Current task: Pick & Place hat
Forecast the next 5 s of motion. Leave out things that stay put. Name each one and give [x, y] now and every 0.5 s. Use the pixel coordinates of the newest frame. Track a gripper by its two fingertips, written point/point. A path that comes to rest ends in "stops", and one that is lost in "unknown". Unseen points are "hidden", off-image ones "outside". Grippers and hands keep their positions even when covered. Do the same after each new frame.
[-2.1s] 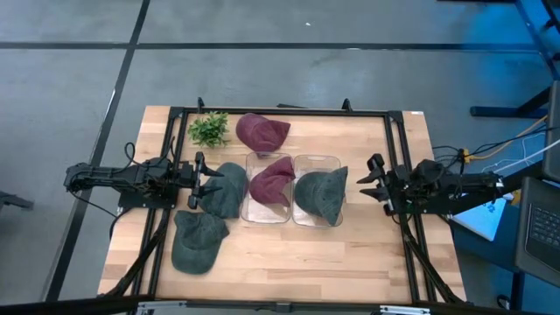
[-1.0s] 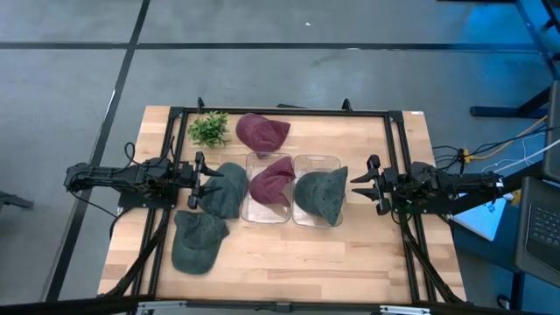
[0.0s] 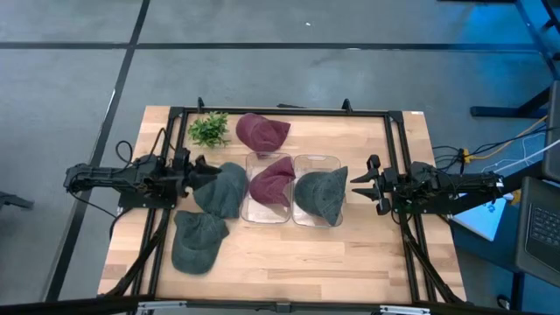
dark green cap: [198, 242] [198, 242] [198, 242] [198, 242] [198, 242] [198, 242] [198, 242] [198, 242] [198, 242] [199, 246] [205, 252]
robot's left gripper: [222, 171]/[218, 177] [217, 181]/[210, 186] [216, 181]/[211, 189] [207, 198]/[200, 208] [196, 211]/[190, 221] [206, 210]/[201, 222] [212, 210]/[207, 224] [205, 209]/[202, 223] [207, 215]/[204, 226] [207, 224]/[207, 226] [215, 232]/[213, 234]

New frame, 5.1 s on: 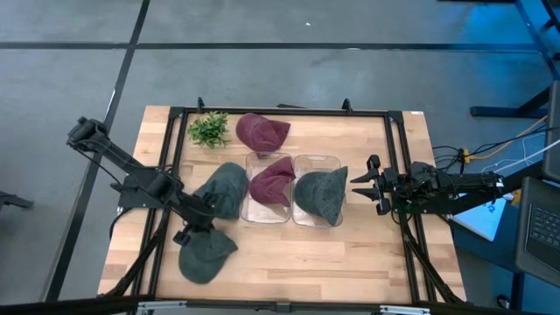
dark green cap: [207, 253] [214, 247] [221, 240] [224, 235] [230, 225] [255, 203] [285, 187] [296, 182] [307, 177] [313, 179] [315, 184]
robot's left gripper: [214, 231]/[213, 232] [212, 229]/[211, 230] [208, 225]/[207, 227] [212, 220]/[210, 222] [220, 210]/[219, 212] [246, 185]/[245, 188] [277, 177]/[276, 179] [297, 167]/[296, 169] [308, 167]/[308, 168] [316, 175]/[315, 176] [309, 180]/[307, 180]

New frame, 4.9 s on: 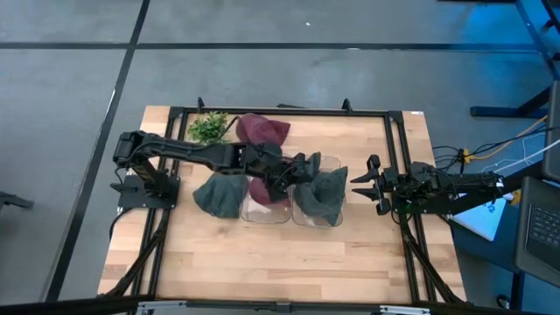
dark green cap: [315, 184] [316, 187] [317, 189] [317, 192] [318, 193] stops
robot's left gripper: [311, 180]/[310, 180] [306, 180]/[305, 181] [317, 191]/[316, 191] [327, 195]/[326, 196] [330, 189]/[328, 192] [333, 183]/[328, 193] [322, 168]/[318, 182] [299, 171]/[293, 186] [252, 173]/[248, 189] [219, 183]/[218, 197] [213, 205]/[211, 219]

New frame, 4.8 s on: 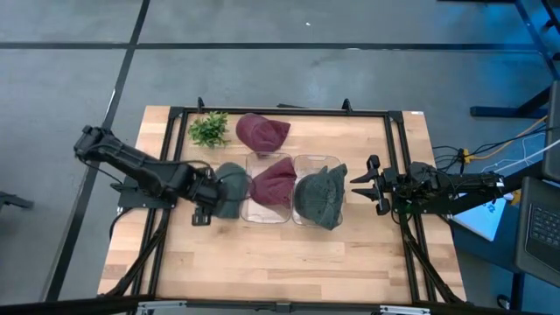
dark green cap: [222, 192] [222, 192] [222, 192] [222, 192] [220, 212] [226, 224] [232, 235] [236, 242] [234, 236] stops
robot's left gripper: [213, 194]/[212, 208] [215, 207]/[212, 221] [217, 204]/[214, 217] [219, 210]/[216, 220] [214, 236]/[214, 237] [233, 254]/[233, 255] [243, 255]/[242, 257] [245, 262]/[244, 263] [246, 249]/[245, 254] [245, 259]/[236, 269] [240, 249]/[231, 251]

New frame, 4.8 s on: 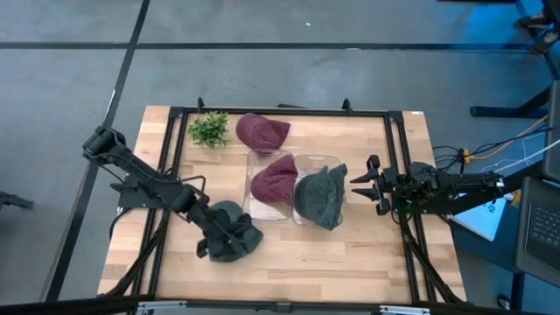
dark green cap: [232, 232] [231, 234] [230, 237] [230, 242] [236, 246] [236, 247] [236, 250] [235, 253] [229, 256] [220, 253] [220, 250]
robot's left gripper: [246, 250]/[237, 255] [233, 251]/[224, 251] [234, 260]/[226, 258] [228, 271]/[221, 270] [249, 264]/[244, 265] [264, 254]/[257, 255] [265, 255]/[255, 257] [264, 260]/[255, 263] [256, 261]/[253, 262] [248, 256]/[247, 257] [244, 248]/[243, 249]

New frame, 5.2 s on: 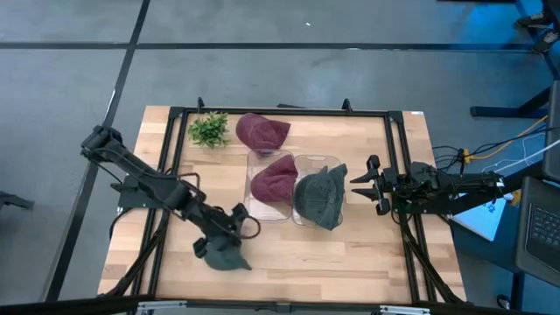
dark green cap: [225, 247] [237, 238] [240, 232] [243, 226] [252, 213] [286, 197] [304, 193] [311, 186] [317, 182] stops
robot's left gripper: [240, 243]/[239, 244] [228, 237]/[227, 238] [219, 235]/[218, 237] [221, 230]/[220, 232] [242, 202]/[242, 204] [281, 181]/[281, 182] [299, 189]/[299, 189] [312, 170]/[312, 171] [321, 167]/[320, 168] [322, 170]/[322, 171] [319, 175]/[318, 176]

